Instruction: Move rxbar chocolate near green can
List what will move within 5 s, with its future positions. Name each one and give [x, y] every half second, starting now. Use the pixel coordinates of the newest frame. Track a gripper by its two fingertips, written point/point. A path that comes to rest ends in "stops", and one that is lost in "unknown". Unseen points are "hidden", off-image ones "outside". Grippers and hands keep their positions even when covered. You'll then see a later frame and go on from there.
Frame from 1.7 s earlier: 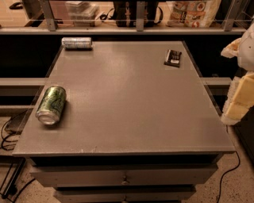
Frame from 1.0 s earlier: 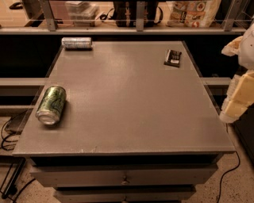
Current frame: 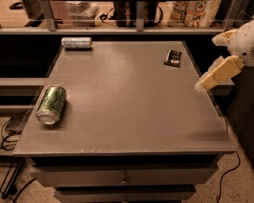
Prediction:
robot gripper with yellow fingers: [198, 88]/[214, 40] [190, 81]/[207, 36] [183, 74]/[201, 32] [176, 72]/[195, 34] [170, 70]/[189, 36] [164, 68]/[184, 40] [161, 66]/[181, 44] [159, 66]/[179, 46] [158, 65]/[177, 48] [158, 65]/[176, 49] [158, 66]/[175, 50]

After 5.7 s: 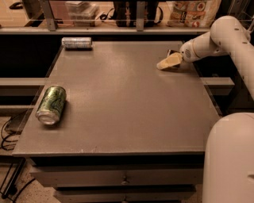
black rxbar chocolate bar: [173, 58] [171, 58] [168, 57] [166, 57] [166, 57] [165, 33] hidden hidden hidden [135, 2] [122, 9]
robot gripper with yellow fingers: [159, 67]/[175, 52] [161, 64]/[172, 53] [162, 62]/[169, 55] [163, 61]/[167, 56] [164, 61]/[167, 56] [164, 40]/[167, 32] outside outside outside [140, 11]/[142, 1] [129, 18]/[131, 8]

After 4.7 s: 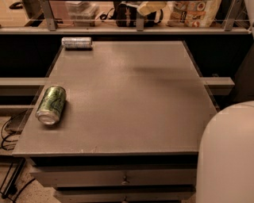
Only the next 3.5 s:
black rxbar chocolate bar: [135, 2] [118, 11] [112, 17] [106, 26] [96, 44] [87, 65] [83, 80] [90, 94]
robot gripper with yellow fingers: [140, 11]/[142, 1] [125, 21]/[126, 10] [118, 27]/[120, 15] [113, 36]/[114, 23] [104, 52]/[104, 38] [96, 72]/[95, 58] [92, 87]/[91, 73] [91, 96]/[92, 78]

